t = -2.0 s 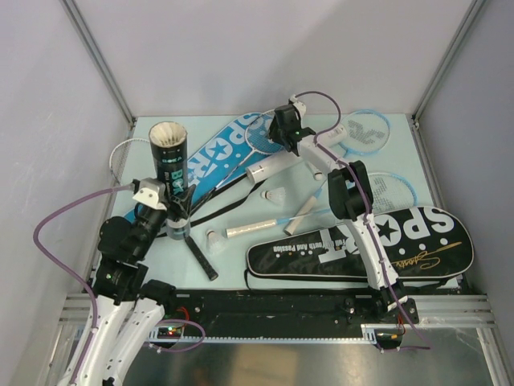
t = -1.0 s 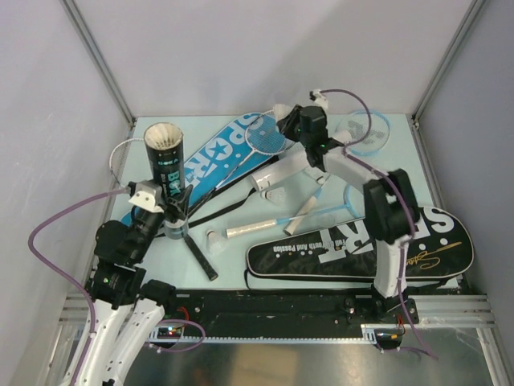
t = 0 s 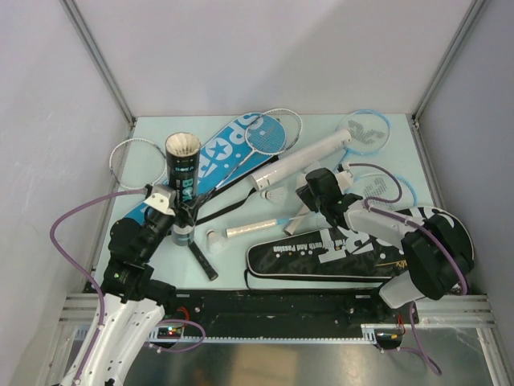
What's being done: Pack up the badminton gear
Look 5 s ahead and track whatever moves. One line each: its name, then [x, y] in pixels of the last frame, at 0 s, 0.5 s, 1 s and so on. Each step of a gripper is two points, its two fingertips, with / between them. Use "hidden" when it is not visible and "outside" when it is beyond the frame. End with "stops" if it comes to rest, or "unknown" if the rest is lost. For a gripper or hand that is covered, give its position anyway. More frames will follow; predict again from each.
black shuttlecock tube: [183, 187] [185, 187] [192, 191] [201, 194] [205, 193] [209, 191] [212, 191] [216, 194] [219, 196] stops
white feather shuttlecock: [303, 182] [292, 200] [293, 201] [293, 201] [295, 200] [290, 172] [282, 154] [275, 159] [266, 170] hidden hidden
robot's left gripper: [182, 182]/[202, 192] [184, 183]/[204, 193] [193, 185]/[211, 198] [204, 188]/[219, 204] [207, 186]/[221, 204] [209, 184]/[223, 202] [200, 187]/[213, 205] [201, 188]/[212, 208] [205, 190]/[215, 210] stops
robot's right gripper: [299, 191]/[303, 195] [300, 187]/[313, 195] [298, 182]/[306, 181] [293, 192]/[301, 191] [293, 196]/[294, 196] [299, 160]/[299, 160] [281, 169]/[281, 169] [279, 169]/[279, 169] [263, 180]/[263, 180] [249, 187]/[249, 187] [242, 189]/[242, 189]

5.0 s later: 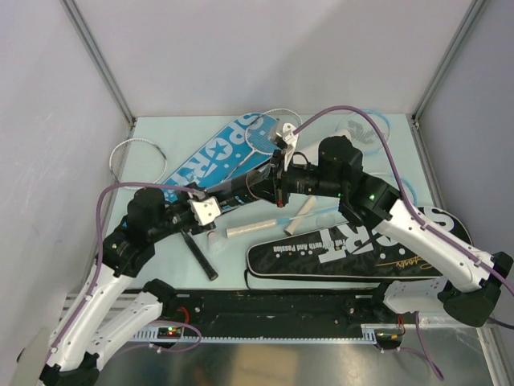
black shuttlecock tube: [220, 196] [218, 197] [214, 197] [211, 194] [208, 192] [208, 191] [207, 189] [207, 189] [207, 189] [207, 189] [211, 195]
white feather shuttlecock: hidden hidden [249, 180] [237, 173] [230, 168] [229, 167] [228, 165] [228, 165] [228, 165] [228, 165] [234, 166]
robot's left gripper: [207, 190]/[217, 211] [208, 191]/[218, 212] [205, 192]/[217, 211] [202, 189]/[216, 208] [196, 188]/[212, 205] [197, 188]/[213, 205] [197, 187]/[213, 204] [197, 187]/[213, 204] [197, 187]/[213, 204] [198, 187]/[214, 204] [203, 189]/[218, 206]
robot's right gripper: [242, 189]/[242, 189] [244, 189]/[247, 183] [293, 168]/[306, 160] [359, 200]/[369, 210] [352, 205]/[359, 210] [339, 210]/[346, 214] [333, 216]/[338, 217] [331, 219]/[336, 220] [333, 220]/[333, 220] [336, 216]/[336, 216] [334, 215]/[334, 215]

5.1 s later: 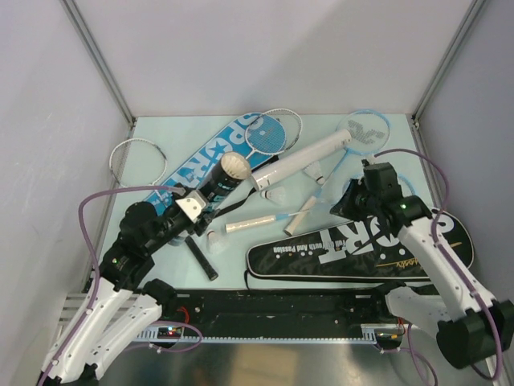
black shuttlecock tube: [211, 196] [218, 200] [223, 203] [225, 204] [226, 205] [227, 206] [227, 207] [226, 207] [226, 208] [226, 209] [223, 212]
white feather shuttlecock: [235, 166] [250, 178] [264, 191] [266, 194] [267, 196] [268, 197] [268, 198] [267, 198] [267, 199] [266, 200] [263, 204]
clear round tube lid: [325, 210] [301, 198] [277, 190] [274, 193] [273, 195] [271, 197] [270, 198] [269, 198] [268, 199] [267, 200] [264, 204]
robot's left gripper: [205, 190]/[220, 208] [211, 196]/[222, 215] [211, 193]/[220, 214] [213, 195]/[221, 216] [213, 196]/[222, 217] [214, 197]/[222, 218] [214, 197]/[223, 218] [214, 198]/[222, 218] [212, 201]/[220, 221] [212, 201]/[219, 222] [207, 203]/[214, 224]
robot's right gripper: [332, 211]/[332, 211] [307, 173]/[307, 173] [280, 187]/[280, 187] [278, 192]/[278, 192] [277, 191]/[277, 191] [273, 193]/[278, 192] [274, 193]/[282, 191] [268, 191]/[276, 188] [265, 195]/[273, 192] [264, 201]/[271, 198] [258, 207]/[264, 204]

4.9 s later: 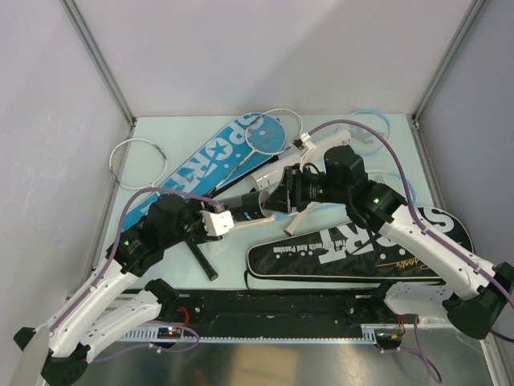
black shuttlecock tube: [224, 211] [218, 215] [220, 205] [219, 180] [211, 159] [210, 163] [220, 164] [297, 135] [367, 140] [367, 170] [355, 183]
white feather shuttlecock: [264, 203] [259, 209] [260, 193] [243, 151] [196, 105] [181, 106] [179, 102] hidden hidden hidden hidden
clear round tube lid: [265, 203] [260, 209] [261, 192] [243, 150] [196, 104] [181, 105] [178, 101] [284, 58] [383, 75] [382, 119] [371, 137]
robot's left gripper: [208, 203]/[216, 223] [200, 208]/[206, 228] [215, 195]/[223, 216] [218, 175]/[231, 197] [233, 157]/[247, 176] [230, 148]/[242, 171] [218, 153]/[235, 177] [213, 166]/[236, 187] [206, 169]/[233, 184] [233, 134]/[257, 150] [264, 150]/[280, 167]
robot's right gripper: [260, 206]/[266, 203] [251, 211]/[256, 209] [269, 196]/[279, 192] [292, 194]/[303, 173] [243, 212]/[252, 183] [218, 214]/[226, 190] [223, 214]/[229, 194] [285, 158]/[298, 154] [359, 159]/[373, 170] [359, 184]/[372, 197] [356, 179]/[374, 195]

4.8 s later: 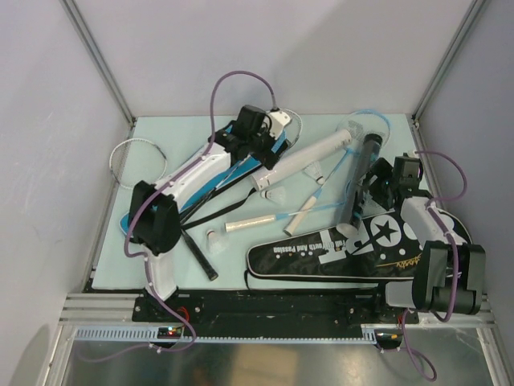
black shuttlecock tube: [359, 185] [346, 180] stops
white shuttlecock tube: [300, 160] [300, 160] [301, 160] [300, 161] [296, 160] [289, 159] [282, 158] [278, 163] [274, 176] [270, 179] [269, 178]
translucent round tube cap: [255, 183] [255, 183] [256, 184] [258, 187] [256, 189] [248, 195] [240, 201] [235, 209] [232, 213] [219, 255] [206, 304]
robot's left gripper: [260, 143]/[278, 160] [268, 160]/[282, 176] [275, 161]/[288, 176] [278, 167]/[289, 178] [281, 149]/[294, 157] [278, 135]/[294, 137] [260, 164]/[275, 162] [256, 177]/[270, 174] [256, 185]/[268, 183] [225, 138]/[248, 145] [189, 140]/[217, 150]
robot's right gripper: [357, 181]/[373, 196] [353, 173]/[372, 187] [352, 168]/[373, 181] [354, 165]/[374, 177] [339, 170]/[361, 177] [305, 184]/[329, 172] [299, 192]/[316, 162] [279, 185]/[289, 158] [265, 174]/[271, 155] [263, 183]/[269, 168] [263, 187]/[273, 175]

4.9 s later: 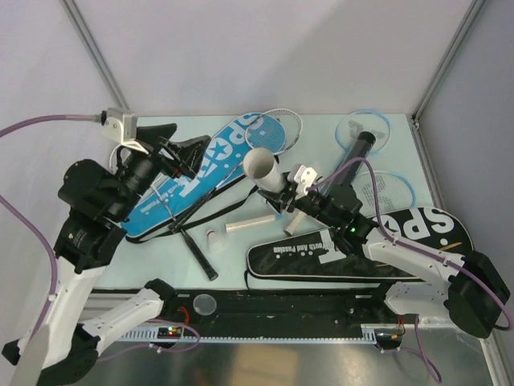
white shuttlecock tube: [268, 177] [270, 180] [272, 183] [269, 182] [265, 179] [261, 176] [240, 172] [221, 174] [219, 176] [223, 177] [225, 178]
robot's left gripper: [181, 124]/[211, 134] [219, 186]/[239, 203] [247, 208]/[259, 228] [249, 202]/[264, 226] [245, 201]/[260, 217] [239, 201]/[254, 216] [216, 189]/[233, 202] [201, 199]/[219, 213] [207, 203]/[224, 218] [211, 204]/[227, 219] [212, 204]/[228, 219]
robot's right gripper: [260, 188]/[268, 174] [266, 186]/[275, 181] [252, 179]/[258, 175] [255, 169]/[261, 171] [258, 167]/[266, 172] [256, 178]/[271, 176] [291, 174]/[308, 172] [310, 164]/[329, 163] [300, 165]/[314, 155] [295, 162]/[306, 151] [303, 177]/[309, 169]

